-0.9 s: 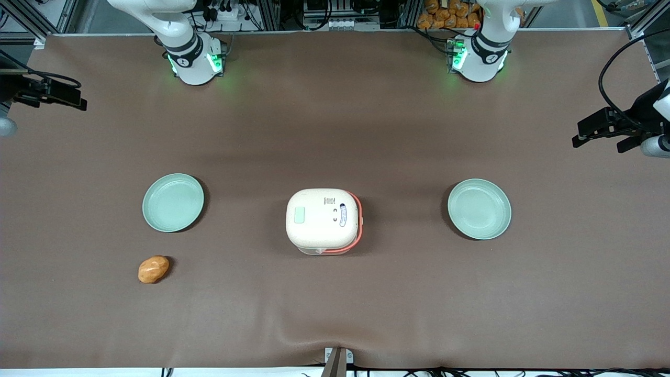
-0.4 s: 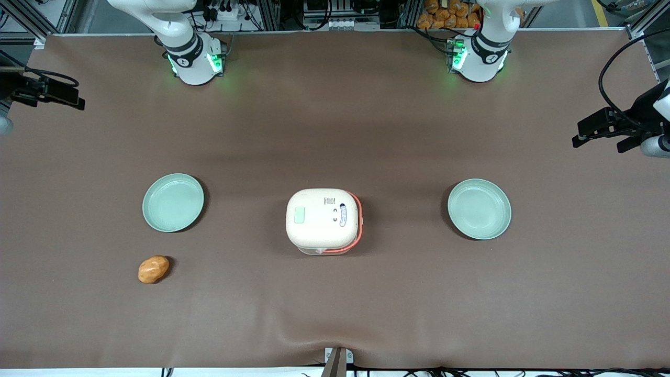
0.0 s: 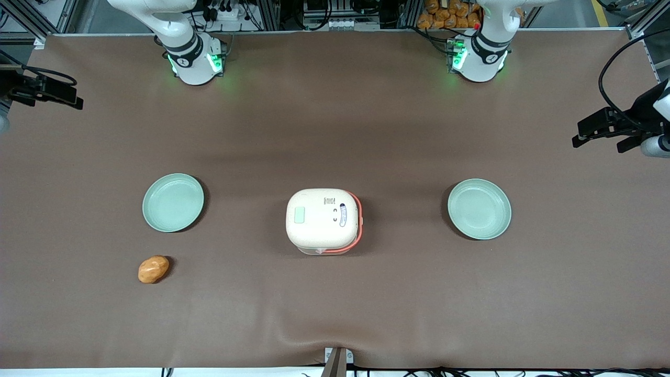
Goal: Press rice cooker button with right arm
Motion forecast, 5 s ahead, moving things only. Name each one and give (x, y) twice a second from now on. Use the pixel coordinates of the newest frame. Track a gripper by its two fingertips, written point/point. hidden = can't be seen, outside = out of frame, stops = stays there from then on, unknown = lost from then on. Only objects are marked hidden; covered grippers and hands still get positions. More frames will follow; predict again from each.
gripper: (38, 102)/(82, 105) (46, 103)/(90, 104) (84, 113)/(129, 108) (164, 141)/(206, 135) (230, 168)/(244, 165) (271, 187)/(275, 186) (287, 202)/(288, 202) (293, 210)/(293, 210) (298, 209)/(299, 209) stops

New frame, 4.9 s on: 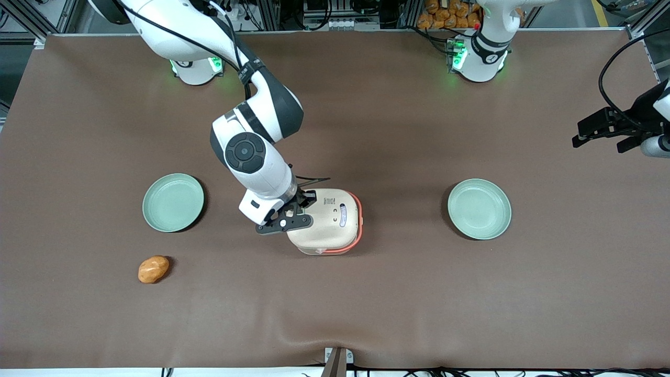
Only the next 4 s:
gripper: (300, 210)/(300, 210) (300, 211)/(300, 210) (300, 211)/(300, 211) (301, 212)/(301, 212) (301, 212)/(301, 212) (301, 209)/(302, 209) (265, 192)/(281, 190) (179, 167)/(217, 167) (83, 144)/(125, 143)

